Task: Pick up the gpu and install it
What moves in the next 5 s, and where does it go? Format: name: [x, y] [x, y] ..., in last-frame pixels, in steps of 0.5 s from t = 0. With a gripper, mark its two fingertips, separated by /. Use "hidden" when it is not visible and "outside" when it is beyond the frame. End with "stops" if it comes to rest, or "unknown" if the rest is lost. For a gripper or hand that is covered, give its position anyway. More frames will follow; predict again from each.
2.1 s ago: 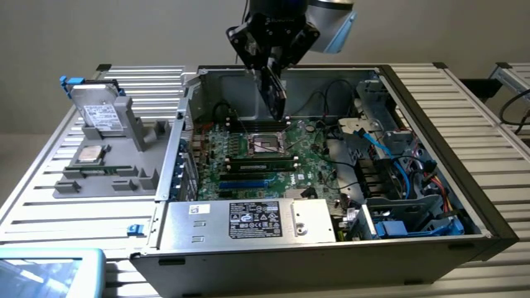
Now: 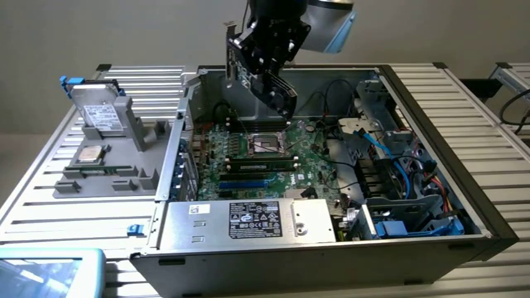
graphics card: [261, 81] [260, 81] [258, 82] [258, 83] [257, 84] [257, 85] [257, 86] [257, 88] [258, 89] stops
gripper: [269, 85]/[260, 89] [268, 86]/[260, 90] [267, 86]/[260, 91] [267, 87]/[260, 92] [266, 88]/[261, 93] [266, 89]/[261, 95] [266, 90]/[262, 96] [267, 90]/[264, 97] [268, 91]/[267, 97] [270, 91]/[270, 97] [271, 92]/[272, 98]

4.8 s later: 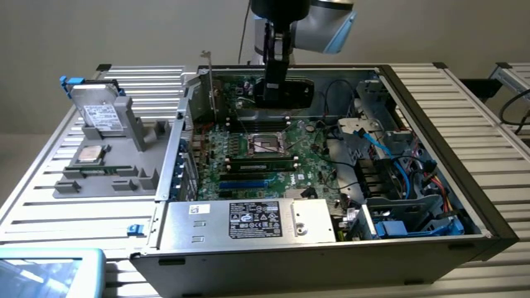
graphics card: [259, 91] [259, 93] [260, 94] [260, 96] [260, 98] [258, 100] [255, 102] [250, 105] [249, 112] [248, 119] [248, 125]
gripper: [271, 91]/[271, 98] [271, 92]/[272, 98] [271, 92]/[272, 98] [271, 94]/[272, 101] [271, 97]/[272, 103] [269, 99]/[270, 105] [266, 101]/[267, 107] [260, 104]/[261, 111] [260, 112]/[261, 119] [258, 117]/[259, 124] [258, 122]/[259, 130]

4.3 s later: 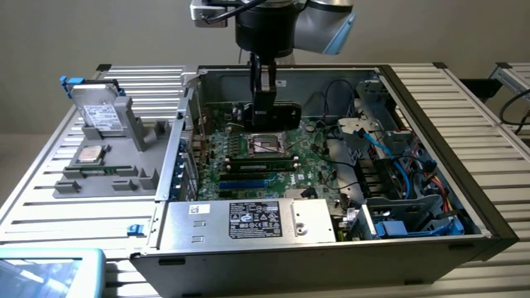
graphics card: [248, 117] [248, 123] [248, 128] [248, 134] [248, 140] [248, 146] [247, 151] [246, 155] [245, 157] [244, 159] [244, 162]
gripper: [259, 115]/[260, 122] [258, 120]/[259, 128] [258, 126]/[259, 133] [258, 132]/[259, 140] [258, 139]/[259, 146] [258, 144]/[259, 152] [258, 149]/[259, 157] [257, 152]/[257, 160] [255, 154]/[255, 162] [254, 156]/[255, 164] [254, 159]/[254, 167]

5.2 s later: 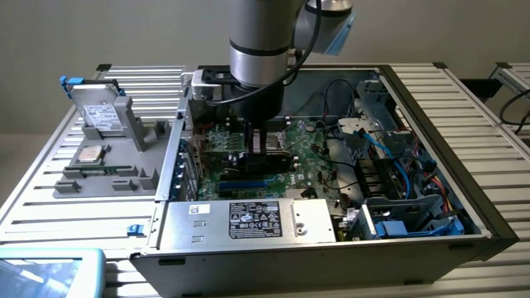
graphics card: [243, 163] [240, 166] [237, 168] [236, 169] stops
gripper: [253, 161]/[253, 168] [250, 163]/[250, 170] [248, 165]/[248, 172] [247, 166]/[247, 174] stops

